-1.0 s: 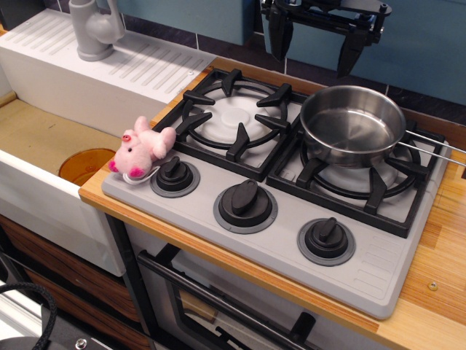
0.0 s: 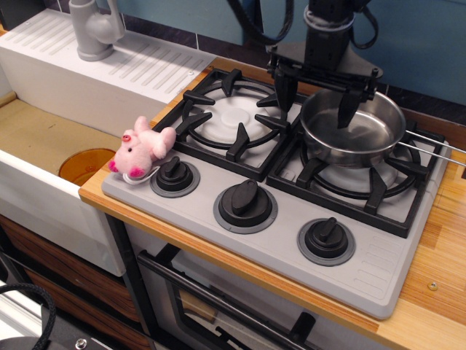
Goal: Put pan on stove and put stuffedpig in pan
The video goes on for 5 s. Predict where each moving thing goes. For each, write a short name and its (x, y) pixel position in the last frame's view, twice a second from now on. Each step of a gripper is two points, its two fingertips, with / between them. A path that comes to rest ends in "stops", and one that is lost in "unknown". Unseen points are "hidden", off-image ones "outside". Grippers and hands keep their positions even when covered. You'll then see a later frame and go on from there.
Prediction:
small steel pan: (355, 127) (355, 127) (359, 131) (347, 135) (336, 85) (301, 62) (250, 74) (240, 83) (247, 85) (246, 94) (245, 96)
black robot gripper: (285, 112)/(341, 128) (280, 132)/(330, 145) (297, 139)/(313, 139) (287, 131)/(303, 129) (275, 73)/(292, 70) (241, 47)/(257, 47) (198, 61)/(210, 65) (189, 73)/(201, 77) (199, 71)/(211, 77) (185, 70)/(222, 86) (184, 50)/(229, 72)

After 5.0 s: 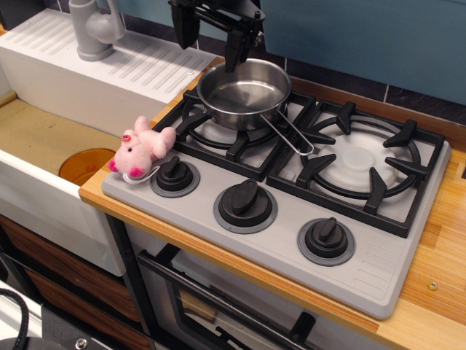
pink stuffed pig: (141, 149) (141, 149) (141, 149) (141, 149) (141, 149) (141, 148) (142, 128) (146, 87) (179, 45) (225, 39) (234, 87)
black robot gripper: (184, 50)/(229, 72) (173, 56)/(219, 77) (126, 90)/(175, 101) (100, 133)/(145, 146) (114, 151)/(149, 164) (118, 156)/(149, 171) (114, 133)/(143, 149) (116, 96)/(148, 107) (149, 56)/(185, 64) (197, 49)/(230, 57) (200, 44)/(250, 58)

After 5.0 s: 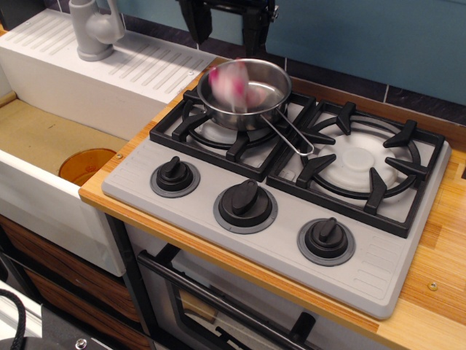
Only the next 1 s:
black robot gripper: (200, 44)/(250, 58) (191, 50)/(244, 63) (188, 47)/(242, 61)

